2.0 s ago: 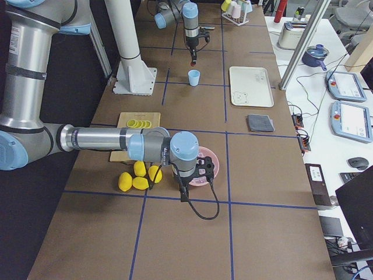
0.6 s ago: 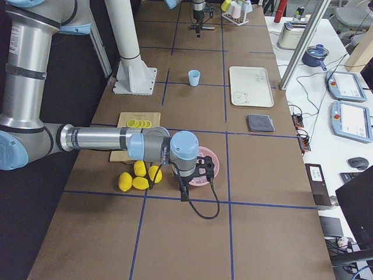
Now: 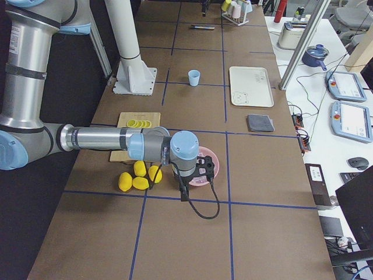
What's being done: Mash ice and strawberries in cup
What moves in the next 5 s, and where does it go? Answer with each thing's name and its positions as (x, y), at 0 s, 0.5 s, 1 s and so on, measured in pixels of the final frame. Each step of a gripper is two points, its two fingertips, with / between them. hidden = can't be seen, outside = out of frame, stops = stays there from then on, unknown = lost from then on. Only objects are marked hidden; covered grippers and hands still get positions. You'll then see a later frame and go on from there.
metal muddler with black tip: (203, 27) (203, 27) (203, 27) (203, 27) (203, 27) (204, 26) (206, 24) (208, 22) (208, 26) (207, 31) (205, 36)
robot's left gripper: (207, 11)/(204, 17) (212, 1)/(209, 6) (215, 9)/(214, 13) (213, 20)/(212, 25) (211, 26)/(210, 31) (211, 29)/(210, 32) (212, 29)/(212, 31) (216, 26)/(215, 27) (219, 21)/(217, 22) (214, 31)/(211, 32) (213, 34)/(209, 35)

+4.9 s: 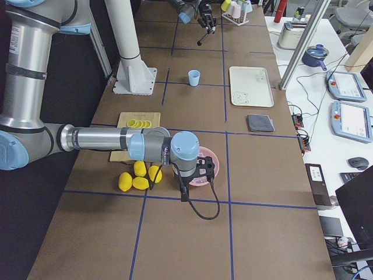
metal muddler with black tip: (206, 36) (203, 37) (200, 40) (197, 51) (194, 57) (191, 62) (191, 63) (195, 59) (199, 55) (203, 48) (205, 37)
robot's left gripper: (213, 34)/(209, 35) (208, 32)/(203, 33) (204, 31)/(200, 32) (199, 43)/(194, 44) (195, 50)/(190, 52) (193, 55)/(188, 57) (191, 55)/(187, 56) (198, 44)/(193, 46) (202, 49)/(198, 51) (211, 48)/(207, 50) (213, 39)/(210, 41)

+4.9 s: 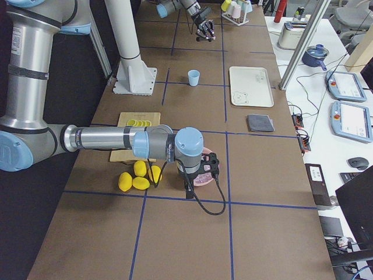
metal muddler with black tip: (205, 38) (203, 29) (200, 20) (199, 14) (201, 19) (202, 22) (202, 24) stops
robot's left gripper: (214, 40)/(211, 42) (210, 30)/(208, 33) (208, 17)/(207, 19) (208, 16)/(207, 18) (210, 22)/(209, 24) (209, 24)/(209, 26) (210, 26)/(209, 28) (211, 23)/(209, 29) (214, 6)/(211, 12) outside outside

